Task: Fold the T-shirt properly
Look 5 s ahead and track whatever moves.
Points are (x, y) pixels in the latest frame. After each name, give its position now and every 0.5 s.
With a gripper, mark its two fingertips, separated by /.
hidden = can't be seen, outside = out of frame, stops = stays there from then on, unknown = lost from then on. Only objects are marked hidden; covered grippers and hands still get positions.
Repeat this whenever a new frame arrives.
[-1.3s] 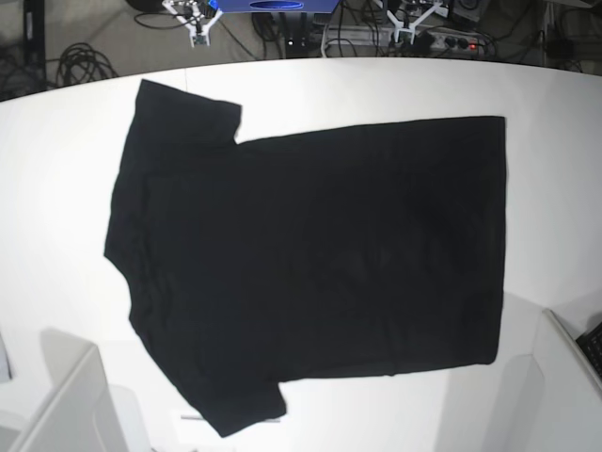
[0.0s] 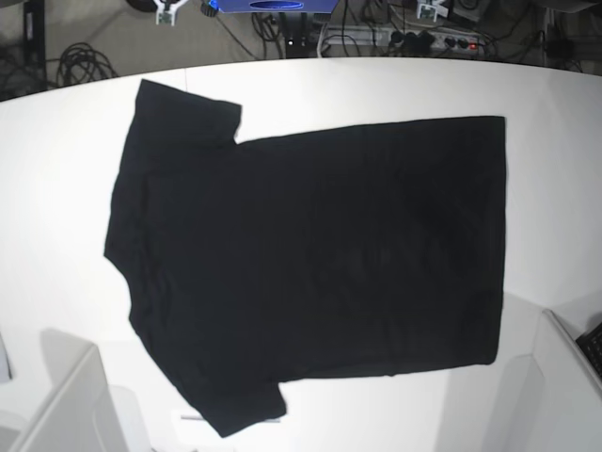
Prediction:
robot's left gripper: (424, 4)/(423, 4) (434, 22)/(434, 22) (454, 40)/(453, 39) (462, 72)/(461, 72) (503, 95)/(467, 93) (520, 103)/(492, 106) (520, 102)/(493, 106) (515, 104)/(491, 111) (521, 110)/(503, 122) (508, 128)/(492, 141) (508, 132)/(492, 144)
robot's right gripper: (176, 0)/(176, 0) (147, 17)/(147, 17) (104, 41)/(104, 41) (103, 115)/(103, 115) (117, 137)/(95, 124) (128, 136)/(109, 123) (160, 138)/(139, 127) (155, 124)/(155, 124) stops

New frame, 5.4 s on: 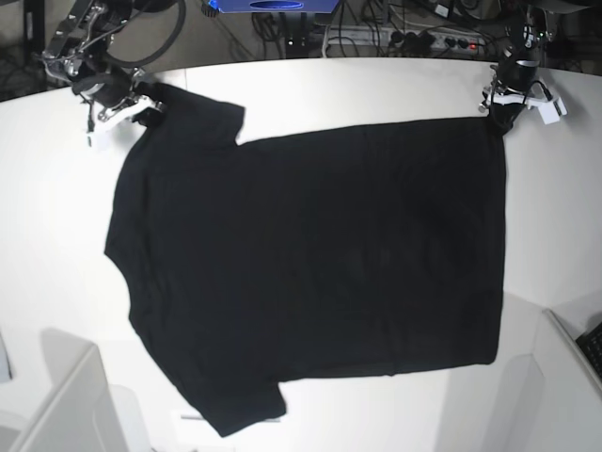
black T-shirt: (305, 253) (303, 240) (302, 227) (302, 225) (303, 225) (304, 228) (304, 237) (303, 246) (303, 256) (304, 263) (304, 267)
robot's left gripper: (496, 137)/(496, 138) (501, 128)/(500, 129) (493, 122)/(492, 122) (509, 120)/(507, 120) (505, 132)/(504, 132) (500, 148)/(499, 148) (510, 163)/(509, 163) (518, 179)/(517, 180) (524, 190)/(523, 191) (526, 195)/(525, 196) (532, 202)/(531, 203)
robot's right gripper: (156, 123)/(156, 123) (153, 112)/(153, 111) (159, 92)/(158, 92) (162, 85)/(161, 85) (157, 112)/(156, 112) (157, 146)/(156, 146) (150, 178)/(150, 178) (154, 190)/(154, 189) (159, 213)/(158, 212) (160, 235)/(159, 234) (177, 252)/(176, 252)

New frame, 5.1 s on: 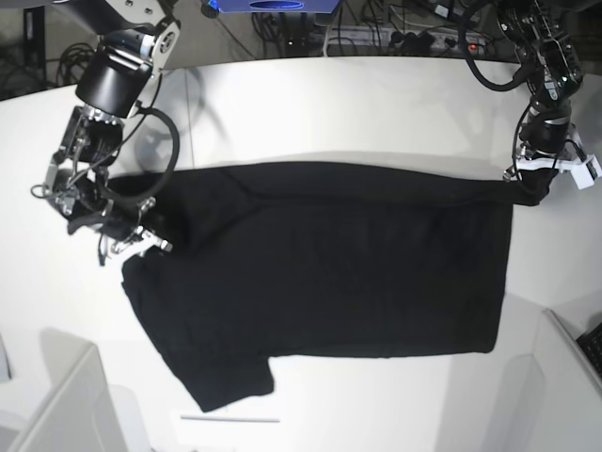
robot's left gripper: (532, 203)/(531, 203) (528, 219)/(527, 220) (530, 217)/(529, 218) (528, 218)/(527, 219) (573, 209)/(549, 232) (545, 172)/(519, 189) (541, 170)/(523, 192) (523, 183)/(506, 205) (517, 188)/(507, 203) (508, 193)/(500, 203) (512, 189)/(511, 190)
robot's right gripper: (177, 260)/(176, 260) (180, 271)/(179, 271) (179, 285)/(179, 284) (177, 287)/(177, 287) (170, 289)/(155, 277) (114, 231)/(103, 211) (120, 209)/(108, 185) (135, 212)/(126, 187) (126, 222)/(119, 196) (123, 215)/(118, 199) (117, 201)/(117, 199)

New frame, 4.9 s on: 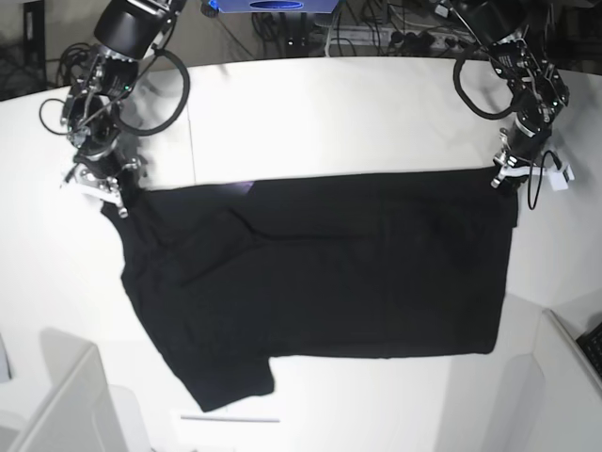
black T-shirt: (308, 273) (309, 250) (311, 226) (313, 204) (315, 186) (320, 181) stops
robot's left gripper: (507, 193)/(506, 194) (510, 173)/(509, 174) (516, 152)/(515, 153) (515, 125)/(514, 126) (516, 104)/(514, 105) (516, 104)/(514, 104) (554, 94)/(533, 109) (555, 94)/(534, 108) (579, 105)/(558, 121) (569, 121)/(546, 131) (557, 126)/(557, 126)
robot's right gripper: (120, 204)/(119, 203) (109, 175)/(108, 174) (117, 157)/(116, 156) (117, 130)/(117, 129) (120, 105)/(119, 104) (127, 99)/(126, 98) (130, 108)/(126, 102) (117, 110)/(111, 96) (89, 121)/(83, 107) (138, 237)/(129, 226) (137, 295)/(127, 282)

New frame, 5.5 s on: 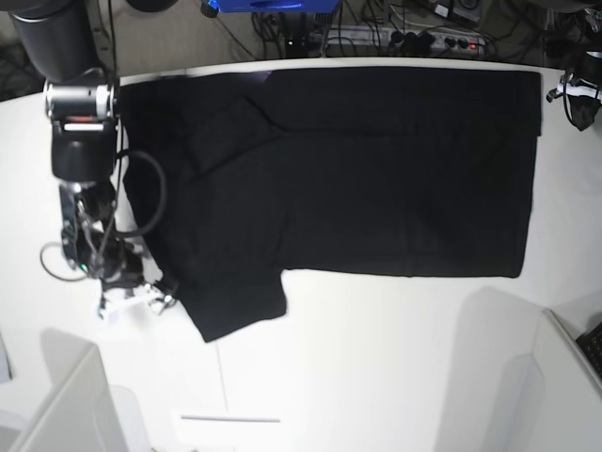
robot's left gripper: (581, 131)/(581, 131) (581, 131)/(581, 131) (581, 131)/(581, 131) (592, 125)/(567, 138) (593, 176)/(567, 189) (571, 241)/(546, 253) (543, 272)/(518, 284) (527, 275)/(501, 284) (522, 273)/(513, 277) (517, 279)/(517, 279) (519, 282)/(518, 282)
robot's right gripper: (172, 311)/(142, 289) (178, 319)/(148, 301) (199, 313)/(174, 302) (191, 310)/(177, 304) (185, 305)/(184, 305) (185, 305)/(184, 304) (185, 305)/(184, 305) (185, 305)/(184, 305) (185, 305)/(184, 305) (182, 314)/(181, 314) (180, 315)/(179, 315)

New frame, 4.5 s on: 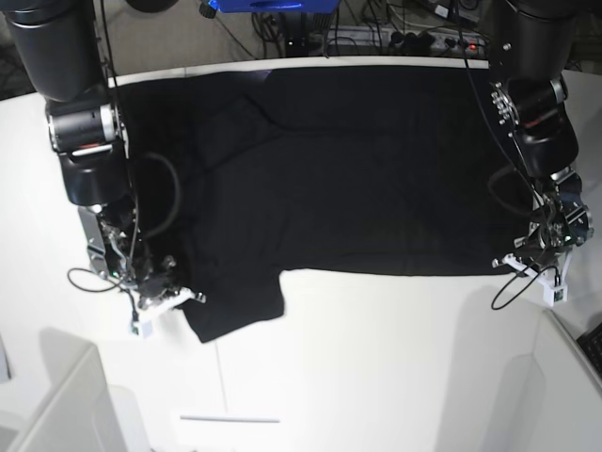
black T-shirt: (324, 179) (321, 177) (319, 176) (317, 170) (316, 158) (315, 150) (316, 145) (317, 139) (319, 136) (320, 134) (321, 131)
robot's left gripper: (517, 279)/(517, 279) (519, 282)/(518, 282) (537, 254)/(536, 254) (531, 232)/(530, 232) (539, 209)/(537, 209) (537, 197)/(536, 197) (532, 180)/(531, 180) (537, 164)/(536, 164) (533, 151)/(531, 151) (531, 133)/(530, 133) (531, 125)/(530, 124)
robot's right gripper: (182, 314)/(181, 314) (180, 315)/(179, 315) (177, 301)/(177, 301) (162, 296)/(161, 296) (151, 269)/(150, 269) (140, 247)/(139, 246) (140, 223)/(139, 223) (142, 204)/(141, 203) (138, 188)/(137, 187) (141, 162)/(140, 162) (142, 147)/(141, 147)

